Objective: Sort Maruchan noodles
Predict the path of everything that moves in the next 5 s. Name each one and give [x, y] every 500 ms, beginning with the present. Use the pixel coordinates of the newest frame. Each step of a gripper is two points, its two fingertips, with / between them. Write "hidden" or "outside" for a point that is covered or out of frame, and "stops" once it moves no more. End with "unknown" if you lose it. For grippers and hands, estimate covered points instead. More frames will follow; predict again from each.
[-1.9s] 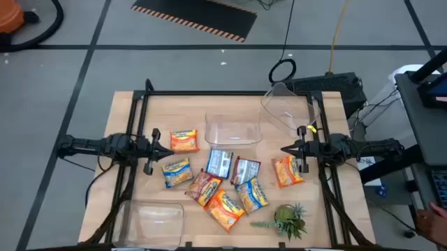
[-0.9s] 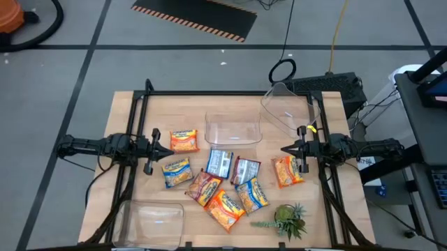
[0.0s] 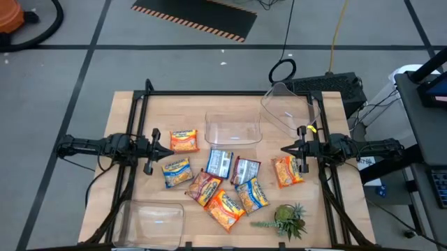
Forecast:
robot's right gripper: [280, 150]/[280, 150] [281, 150]/[281, 150] [281, 150]/[281, 150] [281, 150]/[281, 150] [281, 150]/[281, 150] [283, 144]/[283, 144] [281, 129]/[281, 129] [269, 113]/[269, 113] [266, 130]/[266, 130] [273, 153]/[273, 153] [281, 165]/[281, 165]

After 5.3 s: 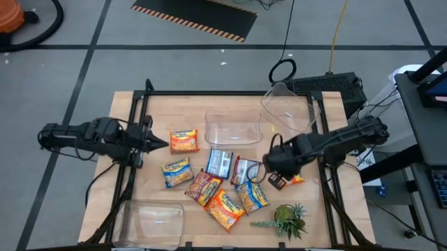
orange ramen packet: [288, 171] [288, 171] [288, 171] [288, 171] [286, 170] [282, 170] [274, 171] [266, 168] [258, 153] [250, 128] [245, 110]
robot's left gripper: [171, 145]/[171, 145] [179, 133]/[179, 134] [196, 142]/[196, 143] [204, 142]/[204, 143] [202, 140]/[202, 141] [202, 137]/[203, 138] [203, 134]/[204, 134] [204, 137]/[204, 138] [204, 133]/[205, 142] [210, 111]/[212, 120] [212, 96]/[216, 105]
robot's right gripper: [287, 176]/[288, 175] [298, 184]/[300, 182] [309, 183]/[314, 177] [302, 185]/[308, 177] [299, 182]/[302, 176] [295, 182]/[295, 182] [282, 184]/[282, 184] [271, 176]/[271, 176] [260, 157]/[260, 157] [251, 123]/[251, 123] [249, 100]/[249, 100]

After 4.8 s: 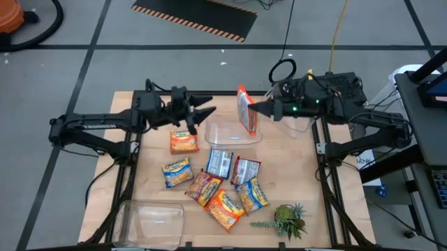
orange ramen packet: [247, 110] [242, 109] [228, 114] [229, 111] [228, 112] [229, 113] [230, 113] [230, 113] [233, 119] [233, 124] [237, 122]
robot's left gripper: [213, 97]/[216, 107] [216, 102]/[218, 109] [219, 100]/[218, 108] [229, 105]/[225, 114] [231, 114]/[226, 121] [230, 113]/[228, 117] [230, 107]/[229, 112] [233, 113]/[233, 119] [235, 119]/[235, 126] stops
robot's right gripper: [249, 105]/[249, 105] [244, 105]/[244, 105] [233, 108]/[233, 108] [234, 103]/[234, 103] [235, 96]/[235, 96] [236, 94]/[236, 93] [246, 94]/[248, 92] [242, 106]/[243, 100] [237, 118]/[237, 110] [235, 119]/[235, 115] [235, 118]/[235, 115]

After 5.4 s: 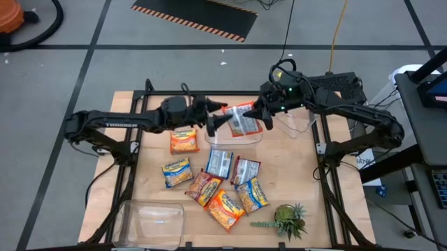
orange ramen packet: [242, 119] [257, 111] [282, 100] [296, 100] [298, 107] [300, 113] [299, 116] [296, 119] [294, 121] stops
robot's left gripper: [227, 105]/[233, 116] [210, 107]/[217, 115] [196, 99]/[204, 106] [195, 100]/[202, 108] [195, 100]/[202, 107] [197, 103]/[204, 111] [197, 102]/[204, 110] [197, 102]/[204, 110] [196, 104]/[203, 112] [171, 125]/[182, 131] [162, 147]/[174, 147]
robot's right gripper: [244, 114]/[244, 111] [258, 106]/[259, 103] [283, 95]/[287, 93] [294, 95]/[298, 93] [301, 102]/[304, 99] [300, 106]/[303, 103] [297, 110]/[302, 106] [286, 117]/[292, 112] [279, 119]/[285, 116] [268, 120]/[273, 117] [267, 122]/[272, 119]

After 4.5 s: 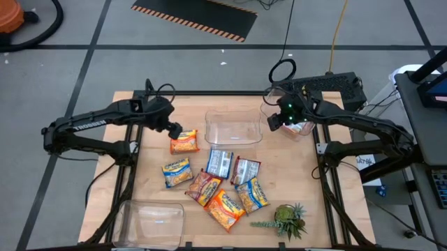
orange ramen packet: [184, 141] [184, 141] [184, 141] [184, 140] [186, 138] [188, 136] [188, 133] [188, 125] [189, 121] [191, 122] [199, 132]
robot's left gripper: [171, 125]/[182, 131] [162, 147]/[174, 147] [166, 147]/[177, 149] [170, 149]/[180, 154] [171, 148]/[177, 153] [180, 149]/[181, 149] [186, 145]/[186, 145] [188, 130]/[188, 130] [191, 123]/[191, 123] [193, 123]/[193, 123] [201, 133]/[201, 133]
robot's right gripper: [268, 120]/[273, 117] [267, 122]/[272, 119] [267, 122]/[272, 119] [268, 120]/[273, 117] [268, 119]/[273, 117] [265, 122]/[270, 120] [262, 126]/[267, 124] [257, 116]/[261, 114] [248, 110]/[251, 104] [221, 111]/[223, 101] [207, 129]/[206, 117]

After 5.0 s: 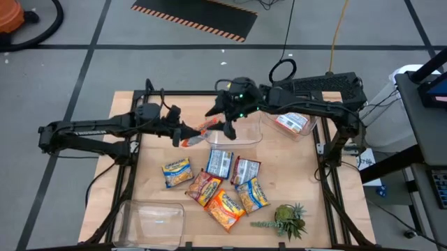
orange ramen packet: [199, 132] [203, 138] [203, 138] [203, 139] [204, 136] [209, 132] [228, 121] [256, 103] [279, 104] [294, 111] [296, 111]
robot's left gripper: [201, 133]/[201, 133] [205, 138]/[205, 138] [206, 137]/[206, 137] [206, 137]/[206, 137] [206, 135]/[206, 137] [202, 117]/[203, 122] [197, 110]/[199, 114] [197, 113]/[199, 117] [197, 119]/[199, 124] stops
robot's right gripper: [207, 129]/[206, 117] [207, 143]/[203, 129] [209, 145]/[205, 133] [208, 143]/[206, 135] [208, 140]/[206, 135] [214, 136]/[213, 130] [234, 122]/[235, 117] [257, 109]/[260, 103] [279, 102]/[282, 97] [293, 113]/[295, 108] [294, 108]/[297, 104]

